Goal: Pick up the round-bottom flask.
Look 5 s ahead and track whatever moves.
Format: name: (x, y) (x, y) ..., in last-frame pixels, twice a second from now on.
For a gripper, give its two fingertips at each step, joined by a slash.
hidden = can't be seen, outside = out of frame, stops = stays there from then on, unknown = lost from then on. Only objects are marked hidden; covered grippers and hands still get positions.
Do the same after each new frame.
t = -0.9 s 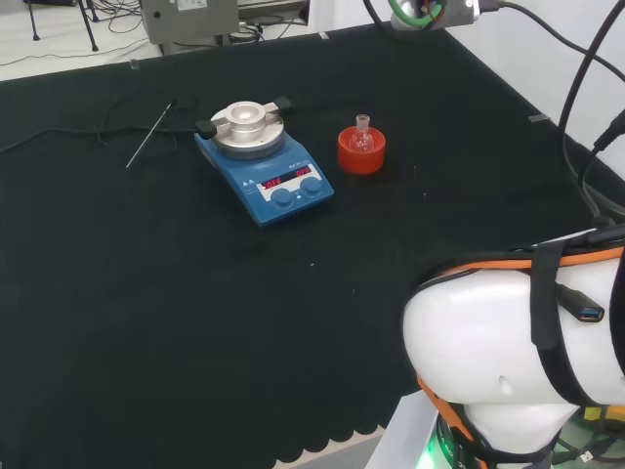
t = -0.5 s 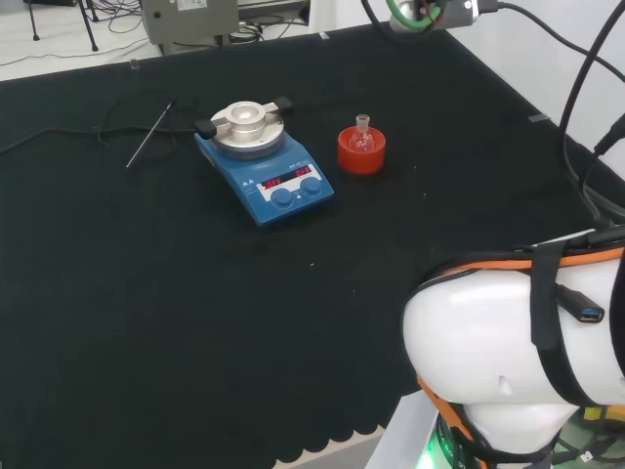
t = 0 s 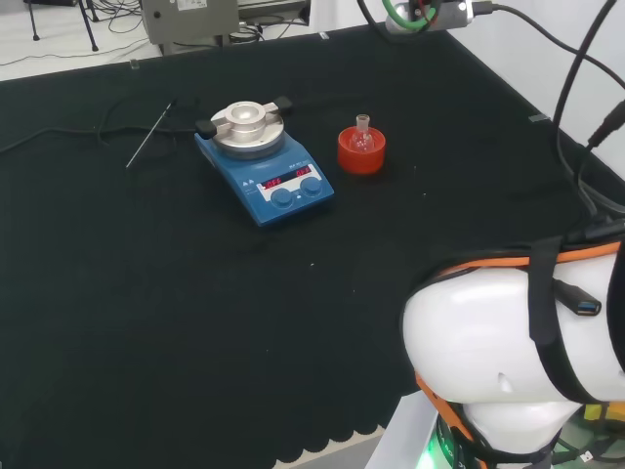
robot gripper with white fingers: outside outside (338, 31)/(333, 19) (342, 42)/(336, 30) (362, 59)/(356, 46) (367, 78)/(362, 65) (352, 112)/(347, 100) (352, 124)/(348, 113) (356, 131)/(353, 120) (353, 136)/(350, 125) (356, 137)/(352, 125)

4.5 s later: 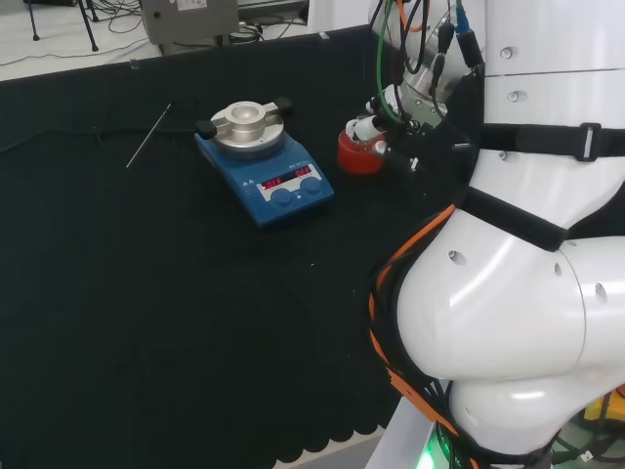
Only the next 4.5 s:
clear glass round-bottom flask: (362, 137) (362, 137) (362, 137) (362, 137) (362, 137) (362, 137) (362, 137) (362, 137) (361, 132) (359, 122)
robot gripper with white fingers: (353, 136)/(350, 125) (356, 137)/(352, 125) (358, 137)/(354, 126) (356, 138)/(353, 127) (355, 139)/(352, 127) (359, 137)/(355, 126) (356, 136)/(352, 124) (353, 137)/(350, 127) (352, 130)/(350, 123) (350, 120)/(348, 113)

